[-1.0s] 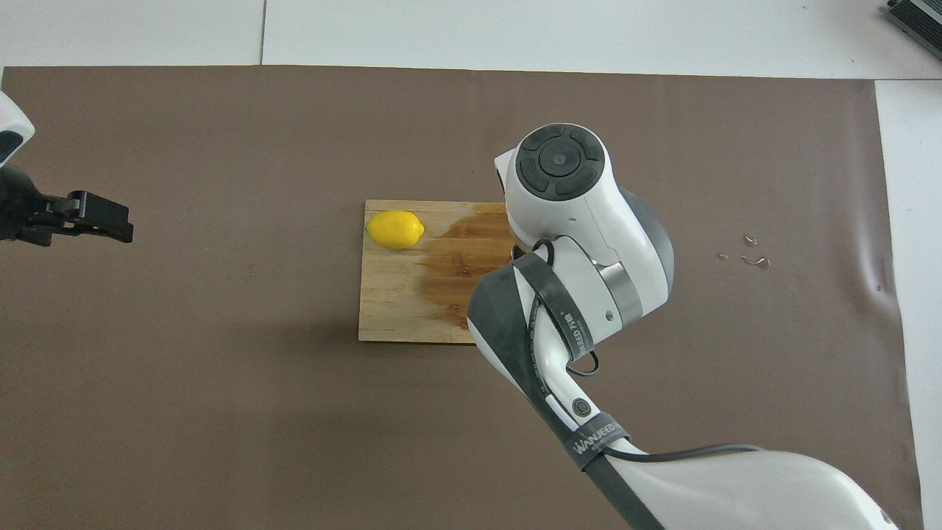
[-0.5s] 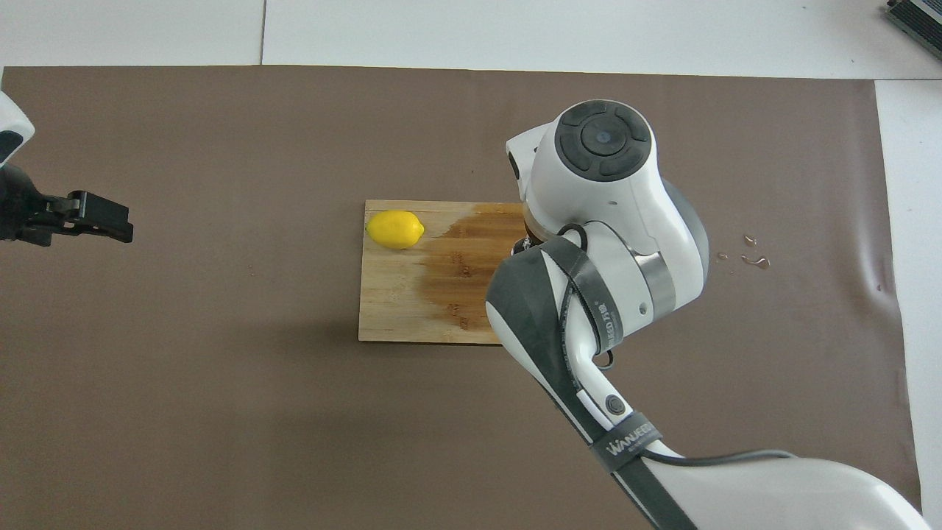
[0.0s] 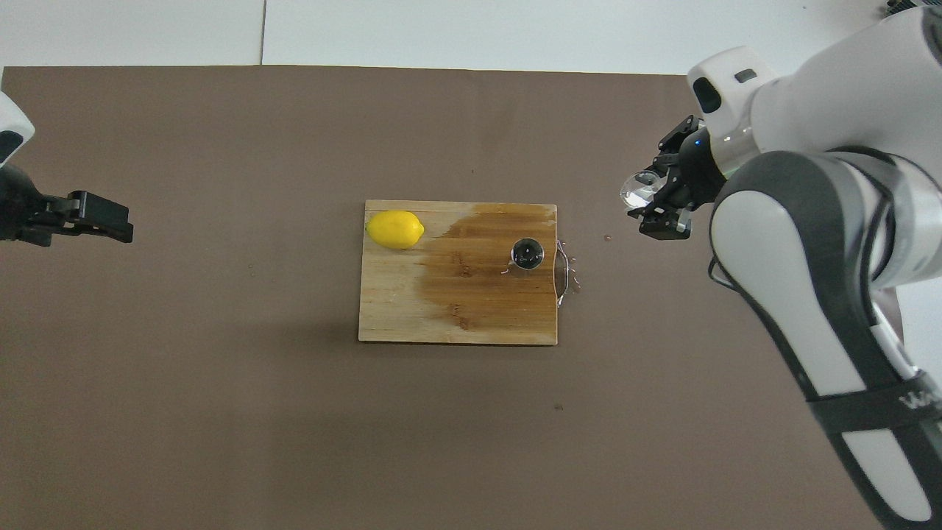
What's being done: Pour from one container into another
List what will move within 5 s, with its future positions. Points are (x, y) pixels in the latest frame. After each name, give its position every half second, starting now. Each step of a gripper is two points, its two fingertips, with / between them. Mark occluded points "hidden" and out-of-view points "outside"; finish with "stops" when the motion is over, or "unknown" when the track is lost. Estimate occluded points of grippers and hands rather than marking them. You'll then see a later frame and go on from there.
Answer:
small clear glass cup: (640, 191) (752, 207) (760, 230) (756, 251) (752, 262) stops
robot's right gripper: (639, 181)/(631, 214) (742, 194)/(740, 224) (773, 221)/(771, 248) (744, 234)/(744, 261) (740, 246)/(741, 272) (741, 247)/(742, 274) (746, 238)/(747, 281) (756, 225)/(755, 276) (769, 201)/(757, 247) (785, 185)/(741, 214) (807, 173)/(743, 178)

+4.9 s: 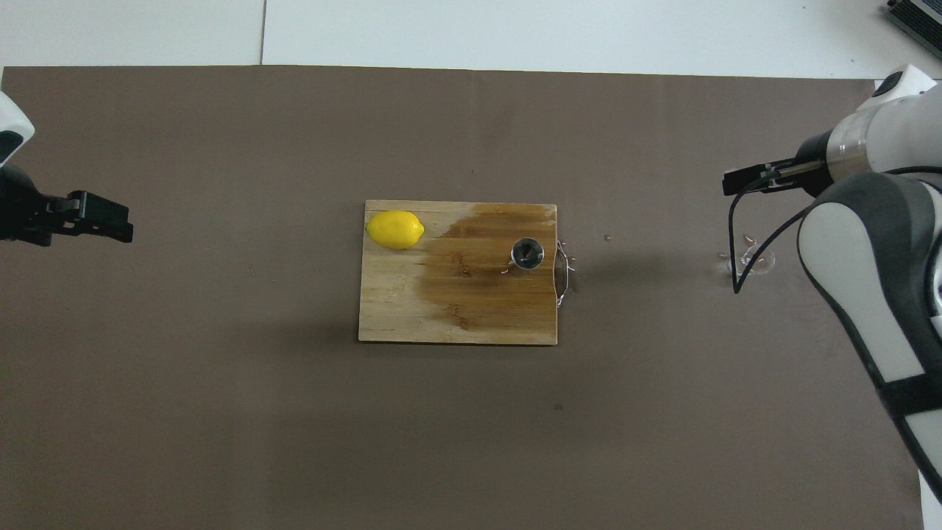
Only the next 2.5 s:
robot's right gripper: (794, 176)/(731, 183) (890, 195)/(817, 188) (937, 218)/(856, 211) (906, 237)/(826, 233) (929, 252)/(849, 245) (926, 251)/(846, 245)

